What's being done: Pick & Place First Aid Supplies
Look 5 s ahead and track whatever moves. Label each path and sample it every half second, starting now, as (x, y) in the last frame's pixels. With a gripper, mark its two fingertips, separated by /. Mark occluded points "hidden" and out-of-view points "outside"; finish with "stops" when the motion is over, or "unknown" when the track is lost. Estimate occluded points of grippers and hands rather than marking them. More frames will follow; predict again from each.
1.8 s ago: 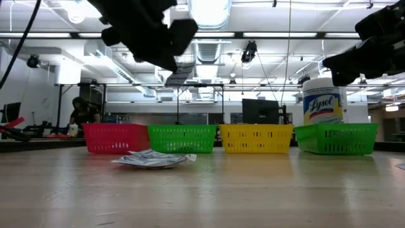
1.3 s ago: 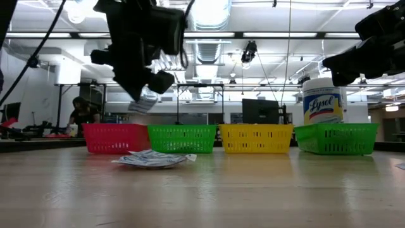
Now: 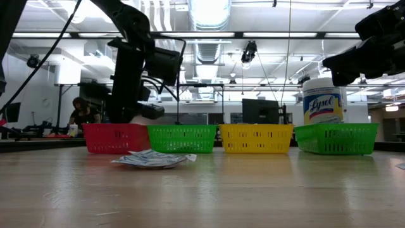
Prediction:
robot's left gripper: (122, 133)/(122, 133) (121, 133)/(121, 133) (120, 125)/(128, 128) (132, 95)/(141, 95) (140, 93)/(147, 90) (141, 112)/(149, 110) (143, 130)/(149, 131) (157, 125)/(154, 131) (161, 144)/(156, 151) (154, 147)/(149, 154) (152, 153)/(149, 157)

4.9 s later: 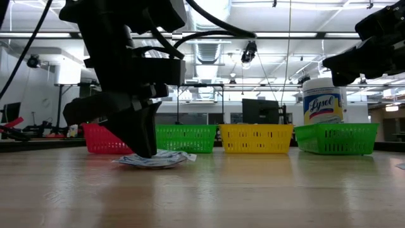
white printed first aid packet: (158, 154) (157, 150) (161, 140) (182, 111) (178, 88) (140, 83) (130, 96) (128, 105) (126, 123) (125, 142) (125, 143)
robot's left gripper: (153, 151)/(149, 155) (148, 156)/(148, 156) (156, 129)/(156, 129) (181, 100)/(181, 100) (175, 77)/(175, 77) (143, 74)/(143, 74) (139, 89)/(139, 89) (138, 94)/(138, 94) (131, 119)/(131, 119) (132, 129)/(132, 130) (132, 129)/(132, 129)

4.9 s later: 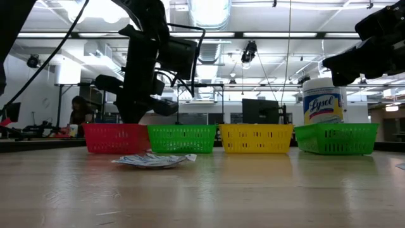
robot's left gripper: (132, 129)/(132, 129) (134, 129)/(135, 130) (138, 117)/(145, 119) (157, 93)/(163, 93) (175, 80)/(179, 78) (167, 97)/(172, 94) (145, 128)/(149, 128) (161, 127)/(166, 127) (157, 139)/(162, 140) (158, 135)/(162, 137) (157, 145)/(161, 149)

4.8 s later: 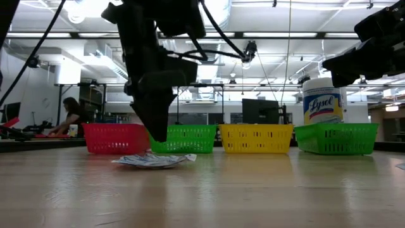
white printed first aid packet: (163, 158) (163, 158) (165, 156) (166, 148) (172, 127) (199, 91) (213, 56) (183, 53) (159, 75) (144, 95) (133, 110)
robot's left gripper: (159, 136)/(163, 139) (158, 153)/(161, 158) (161, 155)/(163, 158) (163, 156)/(163, 156) (166, 123)/(166, 123) (214, 95)/(214, 95) (206, 52)/(206, 52) (175, 48)/(175, 48) (153, 75)/(153, 75) (136, 95)/(136, 95) (116, 109)/(116, 109)

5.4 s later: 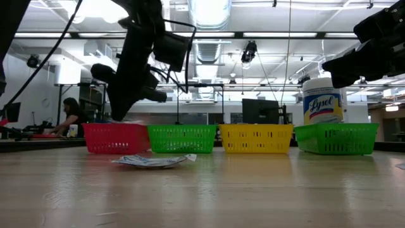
white printed first aid packet: (124, 122) (123, 132) (123, 140) stops
robot's left gripper: (119, 119)/(119, 119) (117, 127)/(117, 127) (118, 125)/(122, 127) (124, 110)/(130, 111) (148, 83)/(151, 81) (155, 78)/(159, 72) (151, 101)/(155, 97) (151, 101)/(155, 97) (149, 105)/(155, 101) (137, 126)/(145, 125) (146, 131)/(155, 129)

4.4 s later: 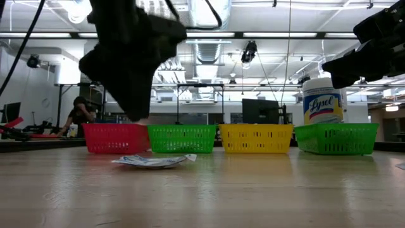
robot's left gripper: (138, 118)/(146, 116) (144, 129)/(152, 128) (140, 132)/(149, 131) (149, 139)/(159, 137) (184, 145)/(195, 142) (195, 142)/(207, 139) (197, 143)/(209, 139) (208, 139)/(220, 135) (211, 135)/(223, 132) (199, 142)/(225, 133) (191, 145)/(221, 135)

